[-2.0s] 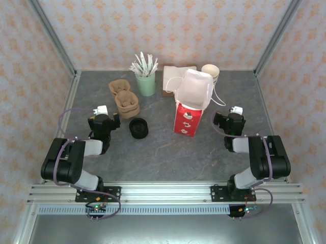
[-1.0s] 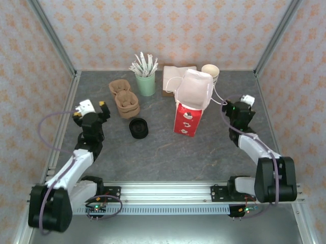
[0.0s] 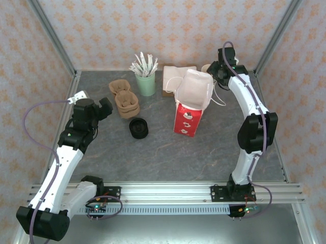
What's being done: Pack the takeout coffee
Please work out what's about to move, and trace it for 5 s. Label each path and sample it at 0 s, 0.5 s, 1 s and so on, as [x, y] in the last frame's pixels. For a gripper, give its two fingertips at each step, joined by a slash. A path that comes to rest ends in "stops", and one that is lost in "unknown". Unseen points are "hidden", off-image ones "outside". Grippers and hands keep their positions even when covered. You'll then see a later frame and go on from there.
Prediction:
green paper cup: [209, 74] [209, 74] [208, 75] [217, 73] [228, 70] [232, 107] [206, 148] [174, 154] [161, 147] [158, 145] [157, 145]
robot's left gripper: [86, 111]/[104, 101] [86, 111]/[104, 101] [85, 111]/[104, 102] [85, 109]/[103, 100] [86, 106]/[104, 96] [101, 115]/[119, 109] [119, 126]/[133, 123] [124, 128]/[132, 126] [125, 129]/[131, 128] [128, 127]/[133, 126] [130, 125]/[132, 125]
robot's right gripper: [213, 70]/[221, 77] [215, 71]/[219, 74] [215, 74]/[218, 75] [220, 72]/[220, 72] [237, 60]/[237, 60] [250, 108]/[250, 108] [219, 149]/[219, 149] [183, 150]/[183, 150] [169, 141]/[169, 141] [167, 141]/[168, 141] [165, 138]/[171, 139]

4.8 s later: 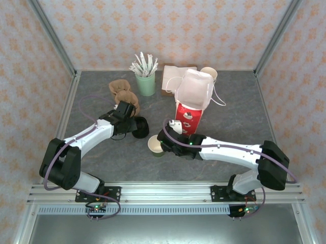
black cup lid: [139, 126] [140, 122] [142, 118] [143, 118] [143, 118] [143, 117] [131, 148] [123, 166] stops
robot's left gripper: [130, 126]/[132, 126] [130, 124]/[132, 123] [133, 116]/[134, 116] [134, 117]/[135, 117] [134, 117]/[135, 117] [132, 116]/[136, 116] [126, 111]/[138, 113] [114, 128]/[128, 126] [109, 155]/[128, 151] [112, 166]/[129, 162] [116, 166]/[130, 164]
robot's right gripper: [165, 140]/[170, 140] [162, 133]/[170, 134] [152, 114]/[161, 115] [150, 115]/[159, 116] [151, 116]/[154, 116] [154, 116]/[154, 116] [166, 113]/[166, 113] [164, 124]/[166, 124] [162, 124]/[166, 125] [163, 124]/[167, 124] [164, 124]/[169, 124]

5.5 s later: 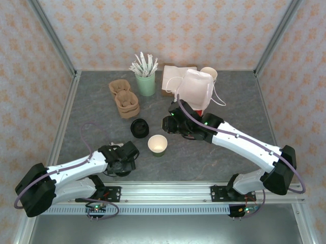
black cup lid: [122, 167] [123, 163] [135, 142] [152, 143] [158, 144] [158, 144] [157, 144] stops
robot's left gripper: [115, 168]/[130, 165] [117, 163]/[130, 161] [127, 140]/[141, 142] [144, 140]/[157, 144] [151, 140]/[164, 145] [152, 140]/[164, 144] [151, 140]/[164, 144] [150, 141]/[163, 144] [150, 140]/[164, 144] [148, 139]/[166, 144] [141, 134]/[158, 136]
robot's right gripper: [165, 123]/[170, 123] [169, 121]/[174, 121] [177, 122]/[182, 123] [184, 129]/[189, 131] [192, 130]/[197, 132] [192, 130]/[196, 132] [192, 130]/[196, 132] [192, 130]/[196, 132] [189, 131]/[194, 133] [188, 131]/[193, 133] [184, 132]/[189, 134]

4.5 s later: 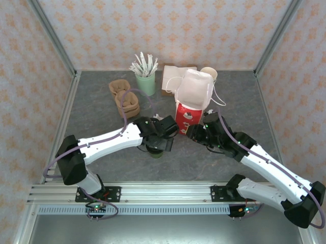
robot's left gripper: [148, 139]/[166, 144] [142, 134]/[158, 136] [138, 139]/[150, 138] [140, 142]/[150, 141] [143, 142]/[152, 141] [145, 142]/[153, 141] [147, 143]/[153, 141] [144, 143]/[153, 141] [143, 139]/[155, 138] [132, 121]/[146, 118] [111, 107]/[122, 99]
robot's right gripper: [188, 131]/[193, 133] [184, 132]/[189, 134] [168, 139]/[173, 141] [163, 139]/[168, 141] [161, 141]/[166, 143] [160, 141]/[165, 143] [160, 141]/[165, 143] [160, 141]/[165, 143] [159, 139]/[165, 141] [161, 133]/[169, 135] [164, 129]/[172, 131]

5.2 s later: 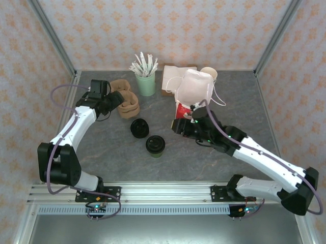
brown pulp cup carrier: [123, 95] [124, 94] [125, 93] [125, 90] [126, 71] [139, 80] [144, 89] [148, 94] [152, 95] [166, 100] [168, 106]
robot's left gripper: [110, 107]/[120, 99] [115, 104]/[121, 99] [118, 102]/[120, 100] [121, 93]/[121, 93] [119, 75]/[119, 74] [132, 93]/[132, 93] [133, 103]/[133, 103] [135, 104]/[135, 104] [132, 104]/[141, 105] [125, 83]/[139, 90] [152, 90]/[162, 109]
robot's right gripper: [173, 124]/[181, 126] [187, 124]/[194, 127] [188, 125]/[195, 127] [188, 120]/[196, 122] [186, 114]/[194, 117] [170, 107]/[176, 107] [158, 110]/[162, 109] [157, 112]/[158, 111] [163, 113]/[163, 113] [177, 116]/[177, 116] [181, 125]/[181, 125]

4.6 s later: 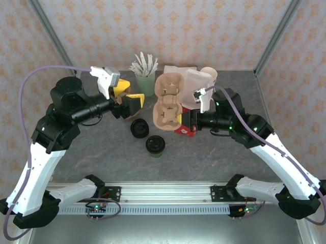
brown pulp cup carrier: [168, 101] [168, 108] [169, 115] [169, 116] [169, 117] [169, 114] [169, 108] [172, 102] [176, 102] [178, 102] [188, 110]
red and white paper bag: [192, 103] [192, 103] [192, 103] [192, 103] [192, 103] [192, 103] [192, 103] [191, 103] [191, 103] [190, 103] [193, 118]
robot's left gripper: [129, 83]/[143, 95] [159, 95]/[167, 114] [165, 101]/[170, 119] [167, 105]/[170, 120] [169, 109]/[171, 119] [169, 111]/[171, 119] [165, 99]/[168, 107] [170, 96]/[174, 104] [173, 94]/[176, 101] [174, 94]/[178, 101] [184, 102]/[186, 108]
robot's right gripper: [179, 118]/[179, 118] [181, 127]/[181, 127] [181, 129]/[181, 129] [181, 130]/[181, 130] [181, 130]/[181, 130] [180, 130]/[184, 129] [205, 111]/[215, 112] [211, 99]/[220, 103] [207, 98]/[213, 100] [209, 99]/[209, 99] [210, 109]/[210, 109]

